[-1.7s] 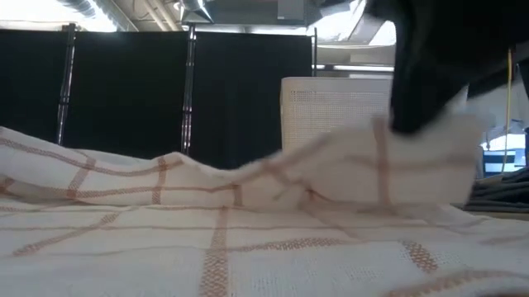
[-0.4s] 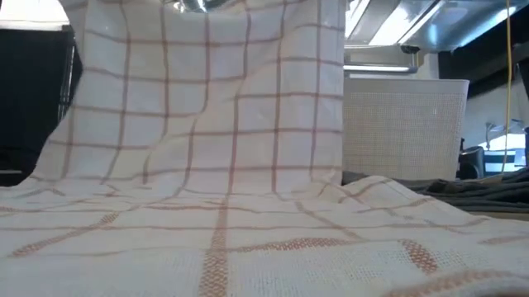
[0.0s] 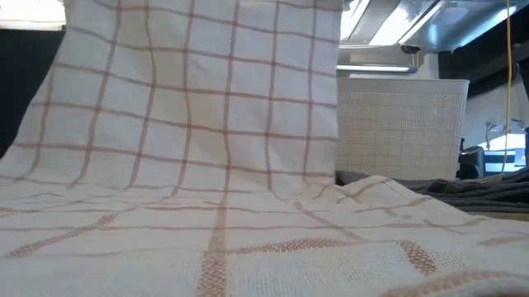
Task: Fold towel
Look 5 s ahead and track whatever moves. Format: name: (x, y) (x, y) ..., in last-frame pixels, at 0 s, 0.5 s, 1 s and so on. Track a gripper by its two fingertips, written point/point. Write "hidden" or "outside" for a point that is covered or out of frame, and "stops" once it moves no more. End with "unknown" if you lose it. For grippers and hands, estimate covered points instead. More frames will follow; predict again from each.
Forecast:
white checked towel: (211, 165) (211, 168) (223, 165) (242, 165) (251, 171) (245, 203) (240, 235) (234, 233) (226, 222) (223, 215) (223, 214)
right gripper: outside outside outside (501, 12)/(491, 7) outside outside outside (382, 210)/(364, 199) (363, 211)/(352, 200) (340, 137)/(333, 129) (329, 90)/(322, 83)

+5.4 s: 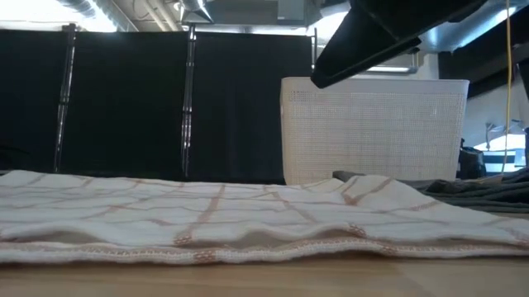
white checked towel: (223, 214) (223, 214) (224, 214) (225, 214) (227, 214) (231, 211) (218, 183) (212, 158) (217, 156) (210, 155) (204, 154)
right gripper: (320, 88)/(313, 80) (436, 171)/(422, 161) (527, 234)/(503, 221) (520, 216)/(478, 198) (512, 198)/(453, 176) (476, 178)/(458, 170) (393, 101)/(387, 96) (364, 28)/(359, 24) (404, 17)/(399, 13) (364, 5)/(360, 2) outside

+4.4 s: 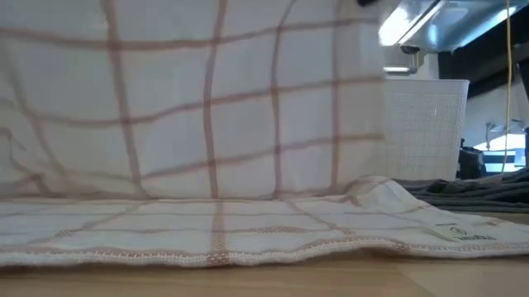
white checked towel: (211, 155) (205, 154) (200, 153) (200, 153) (208, 155) (219, 156) (228, 164) (231, 181) (227, 224) (227, 224) (223, 220)
right gripper: (364, 5)/(360, 2) outside outside outside (398, 44)/(392, 39) (443, 51)/(436, 45) (498, 78)/(489, 73) (519, 130)/(508, 125) outside (316, 114)/(308, 107) (369, 209)/(362, 205)

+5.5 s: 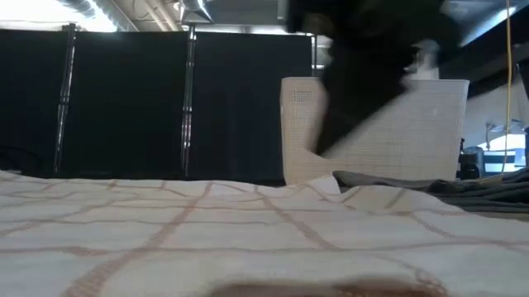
left gripper: outside (63, 46)/(69, 45) (134, 52)/(139, 51) (138, 62)/(144, 61) (25, 38)/(34, 36) outside (0, 20)/(2, 18) outside outside outside outside
right gripper: (321, 156)/(316, 151) (259, 127)/(251, 121) (235, 117)/(230, 112) (257, 126)/(250, 121) (359, 131)/(338, 137) (364, 134)/(338, 138) (366, 136)/(339, 141) (377, 169)/(347, 168) (386, 214)/(360, 201) (383, 214)/(366, 191) (403, 216)/(372, 194)

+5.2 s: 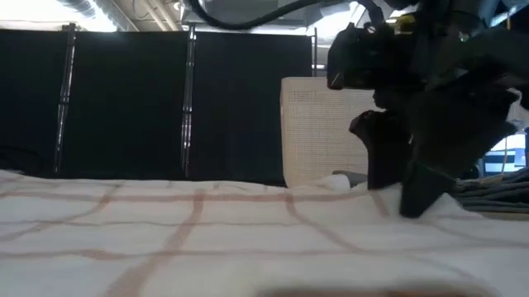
white checked towel: (226, 231) (226, 232) (226, 233) (226, 233) (224, 227) (221, 218) (210, 188) (187, 140) (170, 101) (177, 104) (188, 129)
left gripper: outside (4, 17)/(14, 15) (3, 18)/(12, 17) (2, 21)/(10, 19) (2, 24)/(9, 21) outside outside outside (0, 17)/(2, 17) outside (68, 58)/(73, 55)
right gripper: (409, 217)/(374, 195) (386, 194)/(357, 187) (386, 199)/(359, 191) (391, 211)/(367, 198) (377, 211)/(366, 199) (363, 194)/(357, 186) (354, 145)/(349, 139) (341, 78)/(336, 72) (333, 25)/(329, 20) (339, 35)/(336, 30) (328, 67)/(325, 63)

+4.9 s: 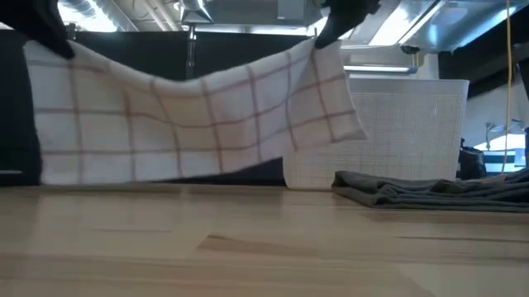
white checked towel: (188, 120) (186, 167) (200, 189) (203, 194) (187, 194) (147, 195) (136, 195) (138, 195) (146, 196) (153, 191) (153, 166)
left gripper: (68, 58)/(73, 55) outside outside (45, 97)/(55, 97) (13, 162)/(24, 159) (12, 134)/(25, 131) (71, 129)/(80, 126) (88, 155)/(97, 151) (91, 159)/(101, 155) (97, 162)/(107, 157) (115, 186)/(128, 180)
right gripper: (319, 48)/(316, 44) (366, 145)/(361, 139) (427, 137)/(403, 142) (298, 86)/(289, 75) (295, 140)/(288, 133) (322, 138)/(330, 145) (309, 160)/(332, 167) (305, 180)/(342, 184) (304, 186)/(329, 187) (293, 170)/(303, 171) (252, 81)/(261, 83)

